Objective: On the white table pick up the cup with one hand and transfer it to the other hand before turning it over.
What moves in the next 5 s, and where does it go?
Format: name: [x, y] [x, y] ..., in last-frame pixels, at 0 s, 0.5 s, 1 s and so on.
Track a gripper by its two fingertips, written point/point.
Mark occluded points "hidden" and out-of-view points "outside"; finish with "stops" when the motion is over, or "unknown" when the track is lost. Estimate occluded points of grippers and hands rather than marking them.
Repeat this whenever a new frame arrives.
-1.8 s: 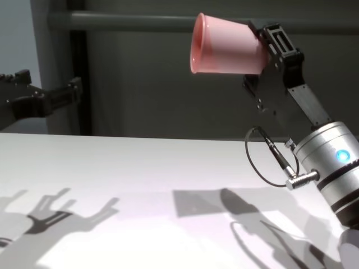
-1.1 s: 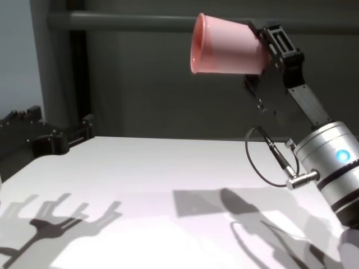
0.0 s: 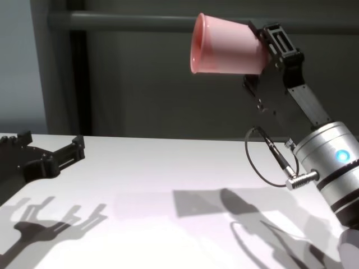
pink plastic cup: [227, 46] [227, 46] [227, 46] [229, 36] [203, 51] [175, 106] [171, 138] [178, 153] [188, 157] [187, 159] [180, 172]
robot's right gripper: [255, 23]/[243, 58] [255, 23]/[243, 58] [256, 21]/[244, 56] [250, 5]/[243, 41] [205, 21]/[216, 49] [168, 77]/[195, 85] [158, 114]/[188, 111] [162, 132]/[192, 125] [169, 138]/[199, 129] [167, 143]/[195, 132] [160, 154]/[188, 142]

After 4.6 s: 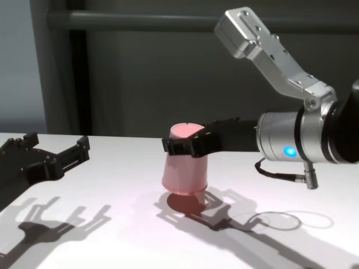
pink plastic cup: [186, 160] [178, 175] [177, 183] stops
robot's right gripper: [165, 144]/[194, 133] [159, 156]/[187, 145] [157, 165]/[187, 152] [156, 158]/[192, 144] [165, 124]/[203, 113] [201, 106]/[242, 97] [239, 121]/[283, 112] [259, 141]/[305, 132] [275, 151]/[322, 143] [287, 157]/[337, 149] [290, 159]/[339, 151]

